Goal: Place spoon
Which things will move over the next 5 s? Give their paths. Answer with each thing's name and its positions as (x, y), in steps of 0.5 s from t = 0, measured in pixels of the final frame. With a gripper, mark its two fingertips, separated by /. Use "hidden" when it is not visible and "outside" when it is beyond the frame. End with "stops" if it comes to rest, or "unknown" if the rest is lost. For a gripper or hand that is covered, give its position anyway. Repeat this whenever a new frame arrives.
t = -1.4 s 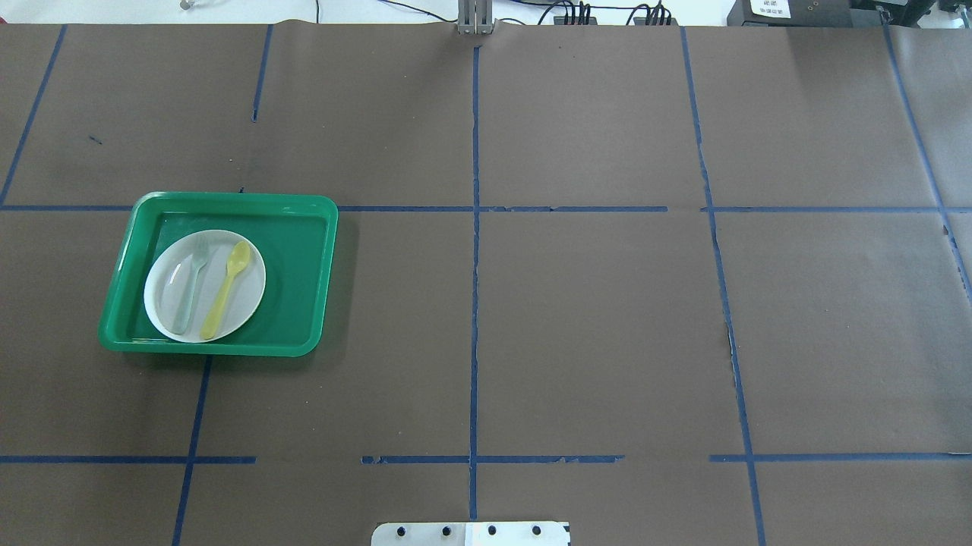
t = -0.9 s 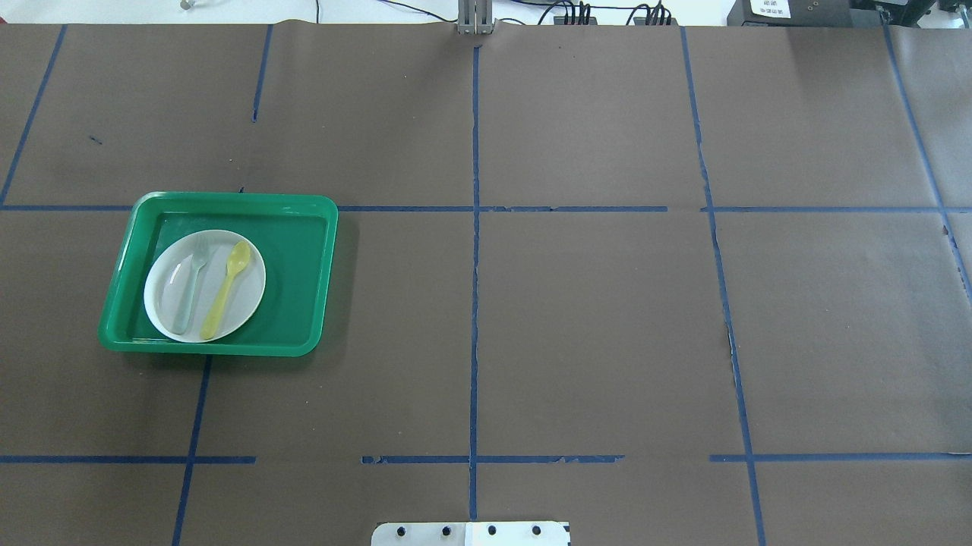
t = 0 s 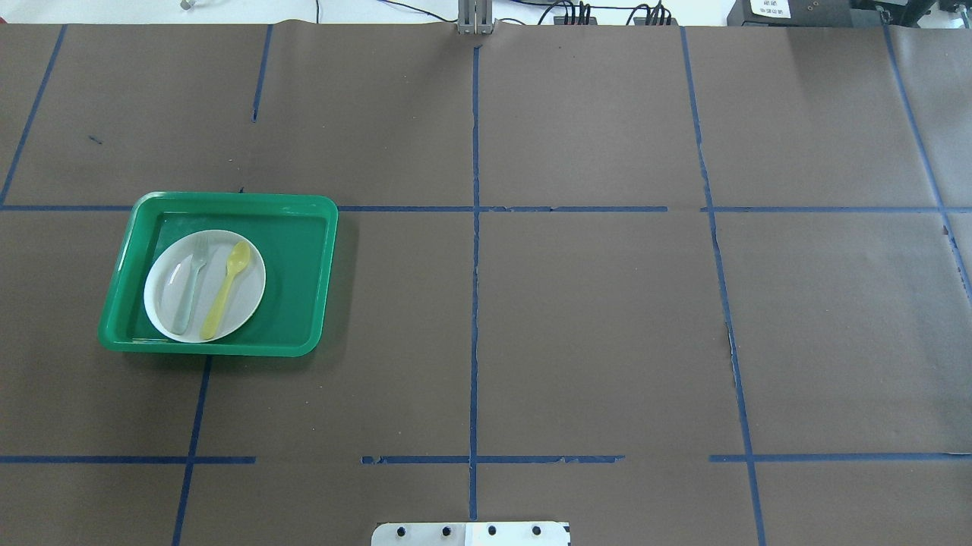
yellow plastic spoon: (226, 288) (226, 288) (226, 288) (226, 288) (226, 288) (226, 288) (224, 289) (220, 291) (232, 284) (248, 275) (263, 279)
robot's left gripper: outside outside/(28, 186) (134, 206)/(184, 213) (188, 239)/(232, 249) (199, 260)/(241, 272) (204, 271)/(243, 283) (209, 279)/(242, 288) (214, 287)/(225, 290) (219, 283)/(228, 285) (252, 272)/(261, 272) (276, 280)/(285, 280)

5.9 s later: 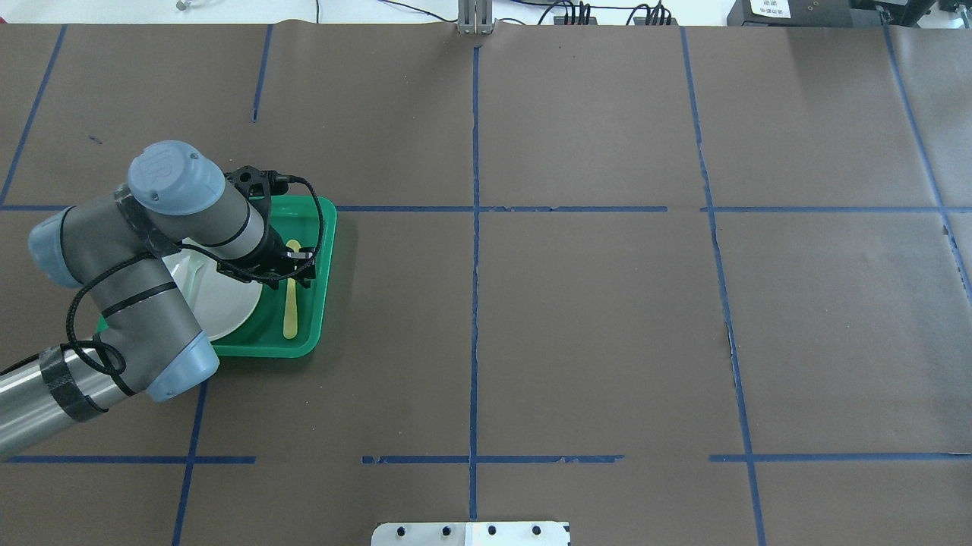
robot's left gripper: (275, 283)/(300, 281) (265, 254)/(303, 251) (189, 181)/(231, 181) (2, 144)/(61, 154) outside outside outside outside outside outside outside

